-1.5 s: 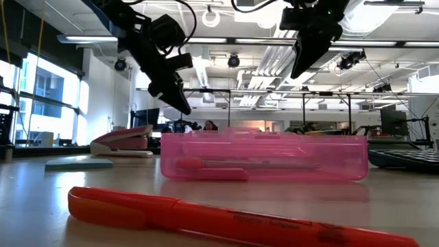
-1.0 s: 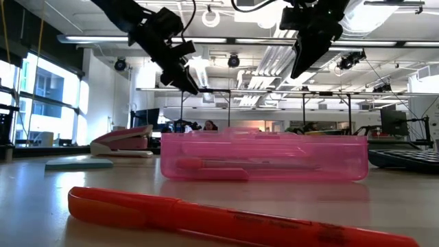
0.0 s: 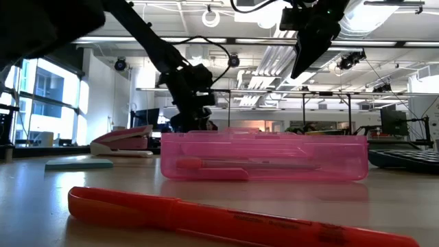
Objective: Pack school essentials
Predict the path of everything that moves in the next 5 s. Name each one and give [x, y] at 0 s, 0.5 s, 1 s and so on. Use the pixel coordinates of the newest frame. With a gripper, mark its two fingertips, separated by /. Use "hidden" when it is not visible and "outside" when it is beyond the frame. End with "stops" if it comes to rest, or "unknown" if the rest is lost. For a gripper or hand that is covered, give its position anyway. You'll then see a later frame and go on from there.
robot's left gripper: [208, 140]/[203, 143] [205, 154]/[200, 157] [197, 158]/[194, 159] [190, 161]/[189, 162] [190, 161]/[190, 161] [190, 149]/[190, 149] [190, 148]/[190, 148] [182, 150]/[182, 150] [176, 156]/[175, 156] [171, 141]/[171, 141] [178, 125]/[178, 125]
robot's right gripper: [294, 78]/[292, 79] [293, 77]/[292, 79] [293, 78]/[292, 79] [293, 78]/[292, 79] [293, 78]/[292, 79] [294, 78]/[292, 79] [294, 78]/[293, 79] [293, 78]/[293, 79] [292, 77]/[291, 78] [282, 80]/[281, 81] [262, 109]/[262, 108]

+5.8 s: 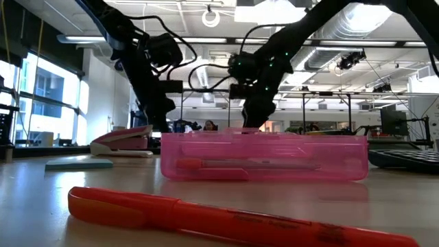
thin orange pen: hidden hidden hidden hidden hidden hidden [260, 120] [258, 125] [256, 131] [250, 148] [244, 164]
robot's left gripper: [166, 132]/[166, 132] [155, 136]/[155, 136] [161, 136]/[161, 136] [156, 139]/[156, 139] [156, 128]/[156, 128] [157, 124]/[157, 124] stops
robot's right gripper: [242, 140]/[241, 139] [243, 157]/[242, 156] [244, 160]/[243, 159] [246, 159]/[246, 159] [257, 140]/[257, 140] [280, 107]/[280, 107] [315, 114]/[314, 114] [308, 98]/[308, 99] [314, 128]/[313, 128] [313, 131]/[313, 131] [315, 131]/[306, 130]

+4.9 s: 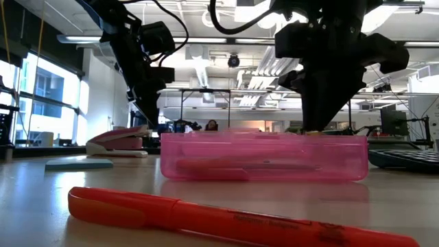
orange highlighter: [233, 221] [233, 221] [233, 221] [233, 221] [233, 221] [233, 221] [233, 221] [233, 221] [233, 221] [235, 217] [237, 208]
robot's left gripper: [157, 124]/[157, 124] [156, 124]/[157, 124] [152, 126]/[155, 126] [181, 112]/[182, 109] [204, 68]/[197, 60] [199, 74]/[183, 64] [184, 99]/[155, 91] [165, 123]/[120, 115] [146, 198]/[93, 217] [151, 226]/[117, 246] [143, 230]/[132, 237]
robot's right gripper: [315, 130]/[307, 130] [310, 118]/[302, 117] [307, 85]/[303, 86] [315, 74]/[313, 75] [308, 73]/[307, 74] [306, 72]/[307, 74] [310, 74]/[311, 76] stops

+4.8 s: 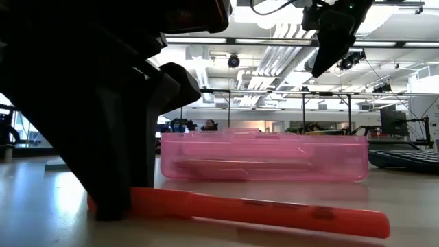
orange highlighter: [238, 211] [235, 204] [277, 84] [257, 125] [259, 141] [261, 157] stops
robot's left gripper: [143, 231]/[131, 238] [160, 196]/[149, 201] [231, 99]/[230, 98] [226, 127]/[227, 128] [227, 123]/[228, 124] [219, 73]/[219, 69] [191, 76]/[190, 73] [154, 101]/[153, 100] [137, 89]/[137, 86] [140, 83]/[140, 81] [117, 98]/[119, 97]
robot's right gripper: [313, 75]/[314, 77] [316, 77]/[318, 79] [317, 77]/[318, 79] [318, 77]/[319, 80] [318, 78]/[320, 80] [320, 76]/[321, 78] [326, 69]/[325, 72] [325, 67]/[323, 70] [322, 66]/[321, 69] stops

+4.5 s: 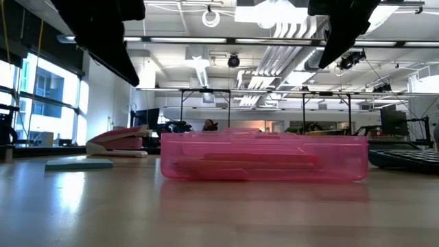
light blue sticky note pad: [79, 165] [79, 165] [79, 165] [79, 165] [80, 165] [82, 165] [89, 159] [100, 150] [118, 136] [162, 105] [204, 98]
robot's left gripper: [140, 83]/[140, 81] [117, 98]/[119, 97] [89, 119]/[99, 118] [83, 130]/[91, 133] [78, 160]/[84, 163] [78, 167]/[85, 172] [78, 167]/[86, 173] [89, 163]/[94, 167] [117, 140]/[120, 140] [164, 101]/[165, 95] [210, 102]/[213, 101]

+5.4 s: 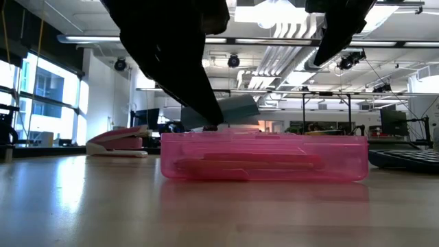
light blue sticky note pad: [220, 112] [217, 126] [209, 156] stops
robot's left gripper: [217, 118]/[224, 119] [211, 125]/[220, 126] [211, 115]/[221, 115] [206, 79]/[210, 66] [202, 58]/[208, 39] [205, 53]/[208, 32] [205, 53]/[215, 41] [199, 67]/[211, 61] [199, 67]/[212, 61] [203, 64]/[214, 56] [203, 64]/[214, 56]
robot's right gripper: [316, 62]/[315, 65] [316, 62]/[315, 65] [316, 62]/[315, 65] [316, 62]/[315, 65] [315, 61]/[314, 65] [314, 61]/[314, 64] [281, 40]/[282, 43] [285, 61]/[290, 63] [295, 97]/[307, 99] [308, 122]/[320, 121] [315, 136]/[326, 133]

